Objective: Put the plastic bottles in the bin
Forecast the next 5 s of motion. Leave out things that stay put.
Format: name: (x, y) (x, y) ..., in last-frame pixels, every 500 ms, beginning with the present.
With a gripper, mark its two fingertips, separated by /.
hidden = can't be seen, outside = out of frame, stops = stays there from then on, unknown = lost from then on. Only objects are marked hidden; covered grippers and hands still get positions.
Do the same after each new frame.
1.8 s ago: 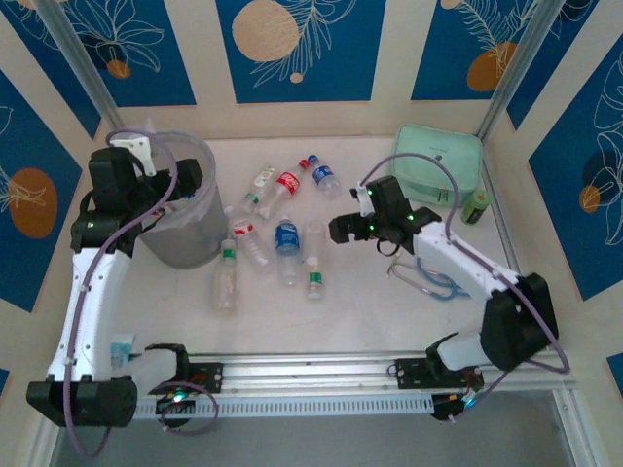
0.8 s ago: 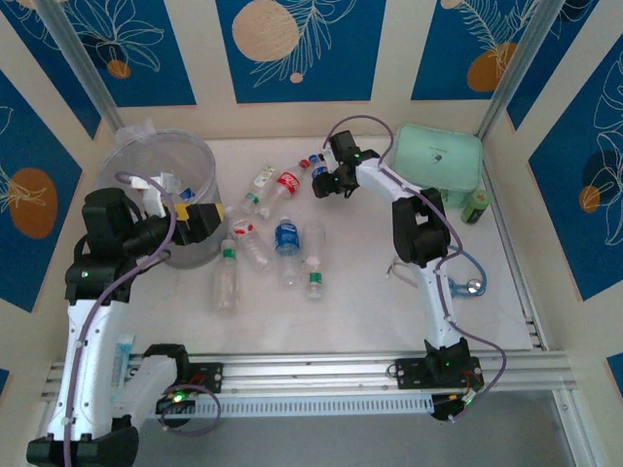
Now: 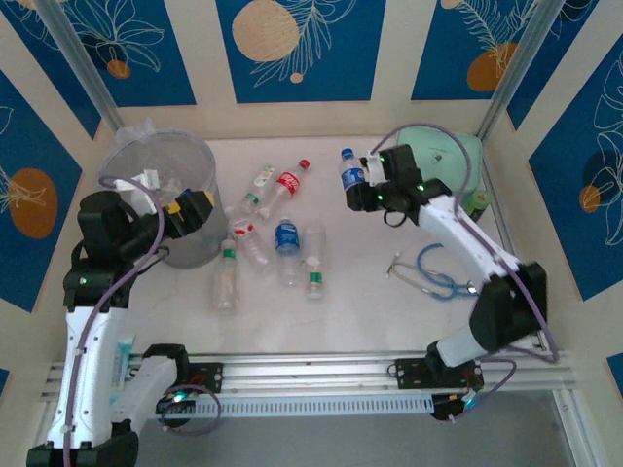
Pepsi bottle with blue cap: (354, 180) (323, 210) (303, 227) (297, 231) (293, 232) (249, 194) (205, 170) (175, 165) (180, 182) (181, 201) hidden
robot's left gripper: (184, 204)/(210, 195) (222, 190)/(248, 185) (265, 190)/(290, 185) (275, 191)/(292, 187) (276, 190)/(285, 187) (238, 156)/(248, 154) (155, 121)/(166, 116) (132, 120)/(144, 115) (154, 145)/(165, 141) (176, 188)/(185, 185) (188, 185)/(196, 181)
robot's right gripper: (352, 198)/(366, 195) (335, 229)/(345, 225) (309, 251)/(317, 241) (305, 252)/(313, 241) (303, 254)/(310, 242) (305, 246)/(328, 225) (319, 241)/(345, 225) (335, 244)/(360, 231) stops

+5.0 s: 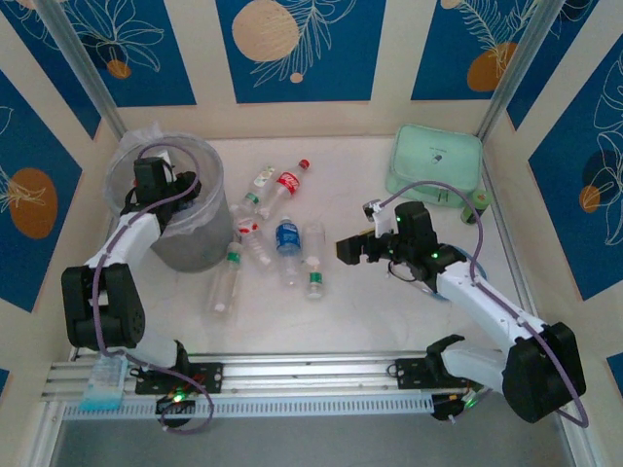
square clear bottle with green neck band: (314, 258) (314, 258) (314, 258) (314, 258) (316, 257) (323, 244) (330, 227) (337, 211) (325, 217) (302, 205) (275, 185)
robot's left gripper: (188, 185)/(196, 181) (163, 179)/(195, 167) (137, 180)/(175, 168) (153, 208)/(185, 195) (214, 204)/(244, 200) (233, 188)/(268, 190) (243, 184)/(278, 189) (294, 182)/(327, 190) (303, 179)/(333, 185) (305, 180)/(322, 183) (251, 143)/(270, 145)
robot's right gripper: (337, 245)/(362, 235) (332, 254)/(358, 248) (325, 267)/(353, 267) (309, 287)/(334, 286) (312, 287)/(325, 287) (325, 272)/(333, 272) (362, 247)/(369, 248) (335, 253)/(339, 249) (322, 263)/(327, 258) (318, 262)/(322, 257) (315, 255)/(334, 239)

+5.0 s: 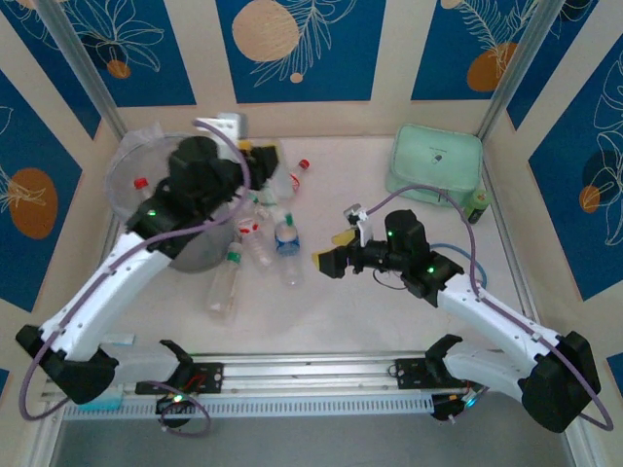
square clear bottle with green neck band: (275, 185) (199, 177) (168, 188) (183, 212) hidden hidden (201, 200) (201, 200) (201, 200) (201, 200) hidden
blue-label bottle with white cap: (288, 250) (288, 250) (288, 250) (294, 249) (296, 249) (297, 248) (297, 248) (294, 248) (298, 243) (314, 212) (314, 209)
robot's left gripper: (254, 145)/(272, 146) (129, 115)/(153, 111) (140, 149)/(161, 146) (161, 187)/(179, 183) (176, 188)/(192, 183) (183, 180)/(201, 175) (160, 175)/(198, 172) (158, 184)/(197, 181) (172, 198)/(205, 193) (185, 196)/(212, 185) (250, 182)/(276, 175)
robot's right gripper: (315, 255)/(334, 239) (318, 254)/(338, 240) (321, 258)/(342, 243) (320, 260)/(341, 246) (320, 258)/(343, 245) (320, 259)/(344, 248) (306, 270)/(332, 257) (297, 271)/(321, 258) (305, 269)/(318, 263) (323, 252)/(334, 248) (318, 243)/(326, 238)

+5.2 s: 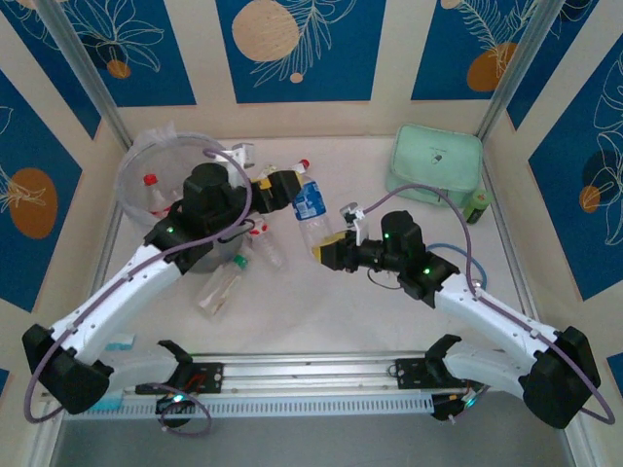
blue-label bottle with white cap: (311, 213) (306, 219) (301, 215) (257, 190) (195, 162) (195, 179) (199, 195) (202, 195) stops
robot's left gripper: (271, 182)/(298, 176) (284, 175)/(302, 172) (288, 171)/(295, 169) (243, 139)/(252, 137) (137, 105)/(148, 100) (169, 134)/(179, 131) (183, 158)/(192, 155) (191, 164)/(201, 161) (169, 155)/(204, 147) (165, 172)/(203, 166) (205, 213)/(242, 214)
robot's right gripper: (315, 248)/(323, 242) (311, 253)/(318, 245) (307, 259)/(320, 244) (321, 252)/(346, 235) (326, 254)/(352, 239) (334, 260)/(360, 245) (335, 259)/(362, 244) (333, 263)/(359, 249) (327, 264)/(353, 251) (306, 276)/(330, 258) (276, 276)/(301, 258)

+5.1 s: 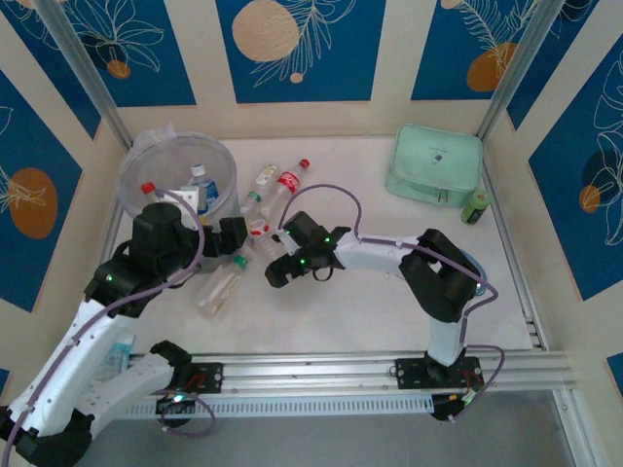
clear bottle with red and white label: (265, 239) (264, 240) (263, 240) (276, 235) (299, 227) (309, 219) (300, 217) (291, 211) (259, 184) (175, 153) (179, 188)
robot's left gripper: (206, 219)/(242, 220) (204, 213)/(239, 212) (206, 185)/(241, 184) (200, 184)/(236, 183) (214, 182)/(250, 182) (242, 168)/(272, 162) (273, 173)/(292, 168) (276, 169)/(284, 167) (227, 125)/(237, 123) (114, 106)/(123, 99) (152, 154)/(162, 150)
robot's right gripper: (274, 277)/(298, 260) (283, 272)/(298, 262) (290, 261)/(313, 246) (271, 264)/(294, 251) (295, 257)/(311, 249) (314, 257)/(328, 247) (304, 257)/(316, 244) (298, 260)/(315, 242) (302, 259)/(326, 237) (312, 259)/(337, 241) (312, 259)/(338, 242)

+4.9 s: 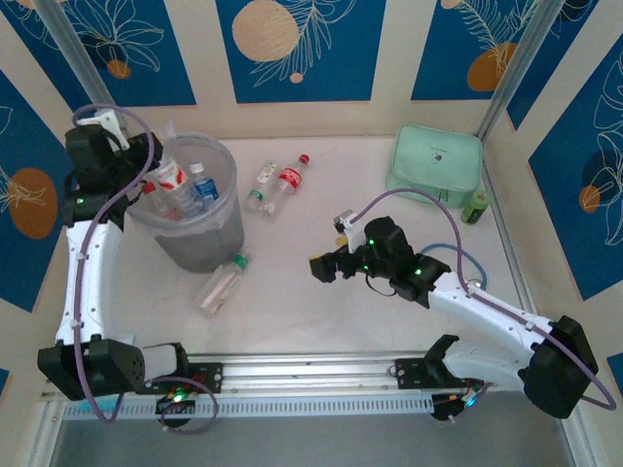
gray bin with clear liner: (184, 201) (184, 201) (205, 200) (231, 198) (281, 210) (319, 219) stops
Pepsi bottle with blue cap: (190, 211) hidden hidden hidden hidden hidden (333, 223) stops
square clear bottle with green neck band: hidden (205, 187) (226, 188) (252, 189) (303, 203) (347, 214) stops
blue-label bottle with white cap: (206, 193) (216, 192) (238, 194) (263, 197) (312, 214) (353, 228) stops
clear bottle with red and white label: (176, 185) (190, 199) (214, 202) (241, 202) (287, 217) (323, 225) (317, 222) stops
clear tea bottle with green neck band: (222, 284) (222, 284) (224, 282) (227, 280) (231, 280) (236, 280) (240, 278) (248, 281) (241, 284) stops
Coca-Cola bottle with red cap: (285, 186) (285, 186) (290, 185) (297, 184) (311, 185) hidden (362, 184) (374, 184) stops
second Coca-Cola bottle with red cap: (163, 206) (168, 206) (192, 206) (221, 205) (263, 214) (296, 219) stops
robot's left gripper: (143, 143)/(153, 139) (173, 170)/(183, 167) (198, 167)/(207, 166) (233, 167)/(242, 166) (290, 181)/(299, 182) (324, 185)/(343, 191) (252, 155)/(293, 168) (195, 262)/(234, 262) (201, 289)/(235, 277) (200, 300)/(216, 274) (205, 291)/(214, 264)
robot's right gripper: (312, 259)/(338, 241) (311, 259)/(337, 243) (315, 255)/(343, 241) (336, 241)/(367, 233) (380, 221)/(410, 227) (389, 220)/(414, 233) (386, 221)/(409, 234) stops

